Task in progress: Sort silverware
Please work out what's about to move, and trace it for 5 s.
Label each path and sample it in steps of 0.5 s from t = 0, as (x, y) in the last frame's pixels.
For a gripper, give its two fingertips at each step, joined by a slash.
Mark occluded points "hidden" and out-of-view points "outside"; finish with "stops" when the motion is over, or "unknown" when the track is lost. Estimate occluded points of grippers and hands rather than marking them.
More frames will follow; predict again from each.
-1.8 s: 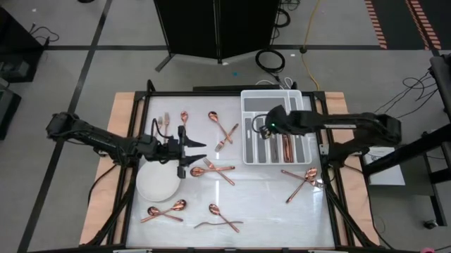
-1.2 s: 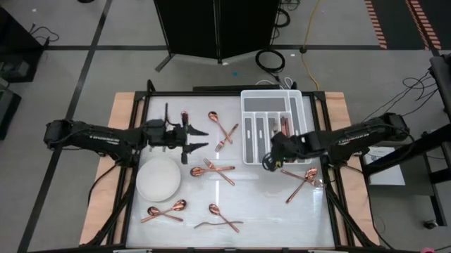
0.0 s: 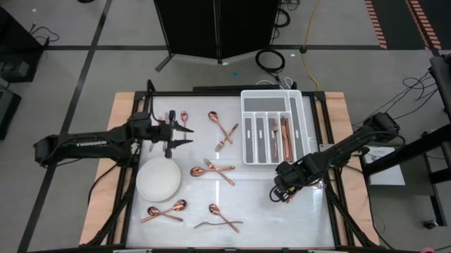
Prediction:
copper fork: (304, 179) (304, 179) (304, 179) (304, 179) (304, 179) (304, 179) (304, 181) hidden hidden hidden (274, 141)
robot's right gripper: (288, 190)/(288, 190) (291, 184)/(291, 183) (300, 179)/(303, 176) (302, 180)/(304, 177) (302, 181)/(304, 178) (301, 181)/(303, 179) (302, 181)/(302, 180) (289, 177)/(289, 177) (262, 146)/(262, 146) (259, 129)/(259, 129) (273, 133)/(273, 133)

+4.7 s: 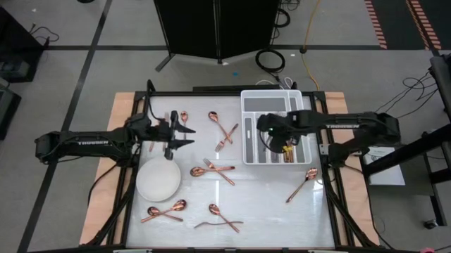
robot's left gripper: (196, 132)/(194, 141) (195, 127)/(195, 136) (195, 127)/(195, 136) (195, 127)/(195, 136) (195, 127)/(195, 136) (195, 131)/(194, 140) (194, 132)/(193, 141) (193, 132)/(192, 141) (193, 121)/(194, 129) (190, 114)/(192, 122) (190, 114)/(192, 122)
robot's right gripper: (270, 133)/(270, 133) (274, 135)/(274, 135) (274, 140)/(274, 140) (277, 138)/(272, 138) (264, 128)/(260, 126) (226, 146)/(227, 141) (219, 167)/(221, 164) (216, 172)/(219, 169) (216, 172)/(219, 168) (216, 172)/(219, 169) (217, 168)/(218, 167)

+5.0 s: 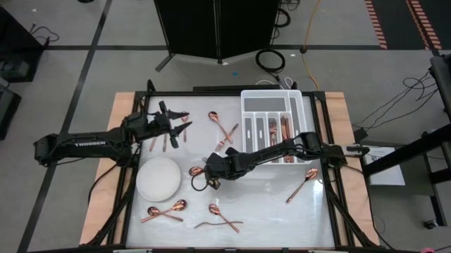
copper fork: (218, 170) (219, 169) (218, 170) (219, 170) (219, 168) (223, 164) (240, 153) (267, 142) (274, 140) stops
robot's right gripper: (217, 168)/(218, 167) (217, 168)/(219, 166) (219, 174)/(224, 168) (220, 174)/(225, 168) (222, 170)/(223, 169) (222, 167)/(222, 167) (246, 151)/(246, 151) (273, 139)/(273, 139) stops

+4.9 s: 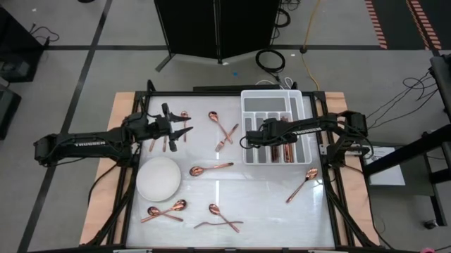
robot's left gripper: (191, 119)/(193, 127) (191, 119)/(193, 127) (191, 120)/(193, 128) (193, 127)/(194, 135) (195, 129)/(196, 137) (191, 121)/(193, 128) stops
robot's right gripper: (272, 138)/(275, 137) (261, 131)/(264, 130) (235, 134)/(238, 132) (222, 148)/(225, 145) (217, 144)/(218, 141) (215, 136)/(216, 133) (218, 137)/(218, 134) (222, 144)/(222, 140) (223, 144)/(223, 141) (220, 141)/(219, 138) (220, 137)/(219, 134)

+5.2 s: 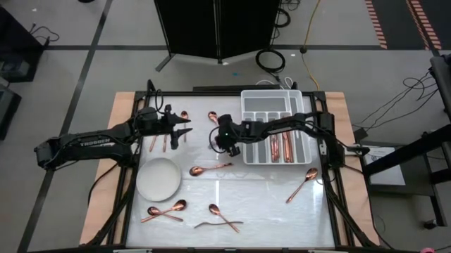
copper fork: (224, 136) (222, 137) hidden hidden hidden (177, 142) (174, 143) (174, 143) (176, 144) (181, 143) (185, 142)
robot's left gripper: (191, 121)/(192, 129) (191, 121)/(192, 129) (191, 121)/(192, 129) (182, 117)/(184, 124) (174, 114)/(176, 122) (174, 114)/(176, 121) (161, 102)/(167, 107) (144, 96)/(151, 99) (147, 95)/(155, 98) stops
robot's right gripper: (220, 138)/(219, 135) (217, 141)/(216, 139) (202, 138)/(202, 138) (198, 138)/(198, 138) (222, 130)/(222, 130) (211, 140)/(211, 140) (180, 140)/(181, 136) (175, 140)/(177, 135) (177, 145)/(178, 140) (182, 145)/(182, 144) (181, 138)/(181, 138)

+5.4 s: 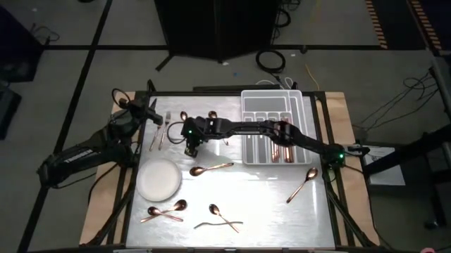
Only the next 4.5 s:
copper fork: (189, 141) hidden hidden hidden (275, 143) stops
robot's left gripper: (149, 96)/(157, 99) (149, 96)/(156, 100) (150, 98)/(157, 101) (159, 104)/(165, 109) (162, 105)/(168, 110) (162, 105)/(168, 110) (163, 106)/(168, 110) (163, 106)/(169, 110) (165, 107)/(170, 112) (169, 111)/(173, 117)
robot's right gripper: (188, 139)/(188, 139) (196, 127)/(196, 127) (212, 115)/(212, 115) (260, 113)/(260, 113) (281, 136)/(281, 136) (279, 138)/(279, 138) (275, 139)/(276, 139) (273, 136)/(277, 134) (266, 127)/(270, 125) (225, 133)/(229, 130)

